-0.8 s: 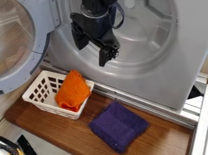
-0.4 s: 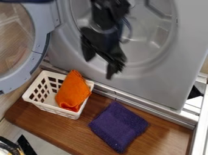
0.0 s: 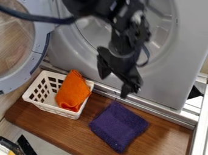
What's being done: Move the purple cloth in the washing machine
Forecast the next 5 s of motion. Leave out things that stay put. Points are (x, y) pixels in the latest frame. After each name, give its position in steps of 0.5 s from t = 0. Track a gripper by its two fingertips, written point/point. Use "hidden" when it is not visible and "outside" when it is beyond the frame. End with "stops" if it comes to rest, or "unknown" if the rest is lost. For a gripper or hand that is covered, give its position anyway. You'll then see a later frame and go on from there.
purple cloth: (118, 126) (118, 126) (118, 126) (118, 126) (118, 126) (117, 125) (115, 122) (118, 109) (122, 86) (122, 65) (122, 51)
black robot gripper: (102, 79)/(123, 98) (107, 96)/(126, 114) (111, 110)/(129, 128) (113, 119)/(131, 135) (114, 125)/(128, 136) (118, 128)/(125, 134) (118, 125)/(123, 129) (121, 111)/(126, 115) (124, 87)/(130, 92) (123, 68)/(128, 72) (122, 54)/(126, 58)

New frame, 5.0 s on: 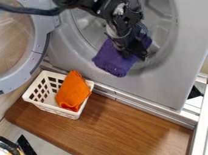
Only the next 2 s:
purple cloth: (122, 51) (121, 47) (123, 45) (125, 44) (125, 44)
black robot gripper: (122, 54)/(126, 58) (123, 49)/(128, 53) (124, 47)/(133, 53) (125, 46)/(139, 55) (122, 45)/(141, 58)

